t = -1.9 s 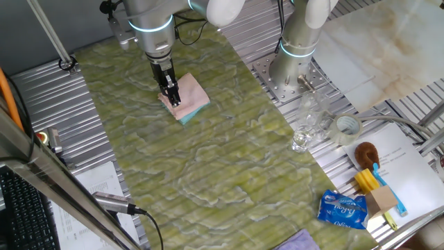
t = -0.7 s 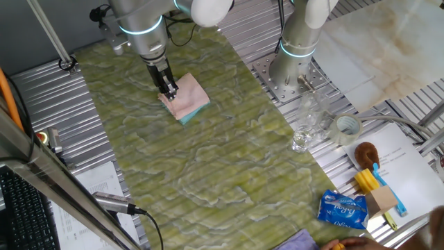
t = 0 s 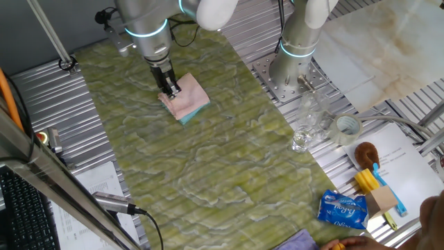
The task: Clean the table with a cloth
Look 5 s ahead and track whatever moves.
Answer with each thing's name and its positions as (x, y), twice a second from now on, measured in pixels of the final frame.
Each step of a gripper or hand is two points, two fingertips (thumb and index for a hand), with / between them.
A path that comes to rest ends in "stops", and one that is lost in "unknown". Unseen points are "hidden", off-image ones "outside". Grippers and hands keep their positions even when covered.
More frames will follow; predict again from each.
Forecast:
robot gripper: (172, 97)/(178, 92) (173, 92)/(180, 87) (175, 91)/(182, 85) (175, 91)/(182, 85) (176, 92)/(182, 87) (177, 94)/(183, 90) (179, 94)/(185, 90) (181, 95)/(187, 92) (183, 99)/(189, 95) (185, 102)/(190, 99) (185, 104)/(190, 100)

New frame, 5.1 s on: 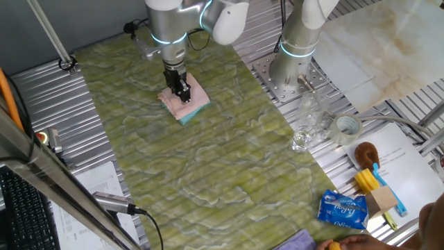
pink cloth: (185, 97) (185, 97) (184, 97) (184, 97) (185, 97) (186, 97) (189, 101) (191, 103) (191, 110) (191, 113) (190, 115)
robot gripper: (185, 104)/(190, 101) (184, 103)/(189, 99) (182, 99)/(188, 94) (181, 98)/(187, 93) (181, 96)/(187, 92) (182, 95)/(187, 91) (185, 101)/(190, 97) (187, 103)/(191, 99) (187, 108)/(191, 104) (185, 112)/(190, 108) (185, 115)/(190, 111)

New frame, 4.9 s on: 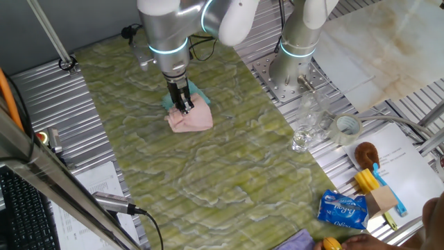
pink cloth: (190, 115) (191, 115) (195, 120) (197, 123) (200, 125) (202, 127) (204, 130) (204, 129) (204, 130) (205, 132) (206, 134)
yellow mango: (332, 246) (332, 247) (332, 246) (332, 246) (331, 246) (330, 246) (330, 246) (330, 246) (334, 245) (343, 246) (354, 247)
robot gripper: (185, 115)/(189, 110) (186, 115)/(191, 111) (192, 122)/(197, 117) (196, 124)/(201, 120) (200, 128)/(206, 123) (203, 131)/(208, 127) (206, 135)/(210, 130) (206, 137)/(211, 132) (208, 137)/(213, 133) (209, 138)/(213, 134) (209, 140)/(214, 136)
human hand: (343, 248)/(343, 242) (343, 249)/(343, 243) (343, 248)/(343, 242) (341, 248)/(342, 242) (338, 249)/(341, 243) (337, 249)/(341, 244) (337, 249)/(341, 244) (337, 249)/(341, 244) (342, 247)/(346, 241) (355, 247)/(352, 239) (370, 248)/(358, 238)

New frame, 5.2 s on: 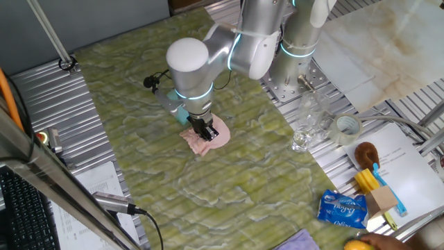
pink cloth: (206, 135) (206, 137) (207, 140) (208, 142) (209, 144) (211, 146) (211, 147) (211, 147) (210, 147) (206, 142) (201, 141)
yellow mango: (359, 247) (358, 246) (357, 244) (357, 244) (356, 244) (356, 242) stops
robot gripper: (210, 141)/(214, 137) (211, 144)/(216, 140) (212, 147)/(217, 142) (213, 149)/(219, 145) (215, 152)/(221, 148) (216, 154)/(221, 150) (215, 155)/(220, 151) (213, 154)/(219, 150) (213, 153)/(219, 149) (208, 148)/(213, 144) (202, 146)/(208, 142)

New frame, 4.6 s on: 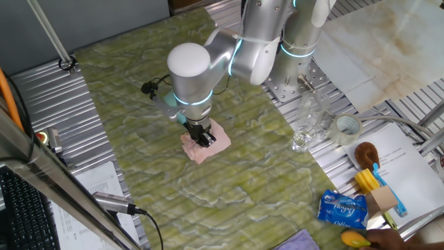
pink cloth: (205, 141) (200, 141) (196, 140) (191, 140) (193, 145) (195, 148) (198, 145) (202, 142) (207, 138) (212, 134) (214, 133)
robot gripper: (207, 147)/(212, 143) (201, 146)/(207, 142) (196, 145)/(201, 141) (191, 144)/(196, 140) (191, 152)/(197, 148) (196, 158)/(201, 154) (200, 156)/(205, 152) (204, 152)/(209, 147) (209, 146)/(214, 142) (215, 142)/(220, 138) (217, 141)/(222, 136)
human hand: (371, 244)/(366, 235) (368, 245)/(365, 234) (365, 246)/(364, 233) (361, 247)/(362, 232) stops

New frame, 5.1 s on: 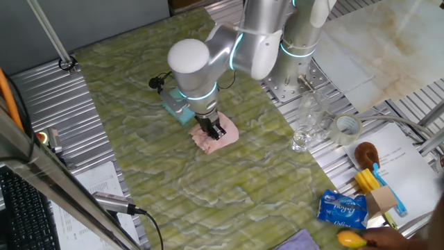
pink cloth: (214, 133) (216, 132) (220, 132) (223, 135) (227, 138) (230, 139) (234, 140) (237, 138) (238, 138) (238, 138) (244, 147)
yellow mango: (352, 240) (351, 238) (352, 239) (359, 233) stops
robot gripper: (217, 140)/(222, 136) (220, 139)/(224, 135) (225, 139)/(230, 135) (231, 143)/(237, 139) (236, 147)/(241, 142) (238, 145)/(243, 141) (239, 144)/(245, 140) (239, 142)/(244, 137) (240, 141)/(245, 137) (243, 142)/(248, 138) (254, 149)/(259, 145)
human hand: (361, 248)/(361, 234) (346, 247)/(358, 241) (329, 247)/(344, 245) (336, 242)/(345, 235) (338, 247)/(351, 242) stops

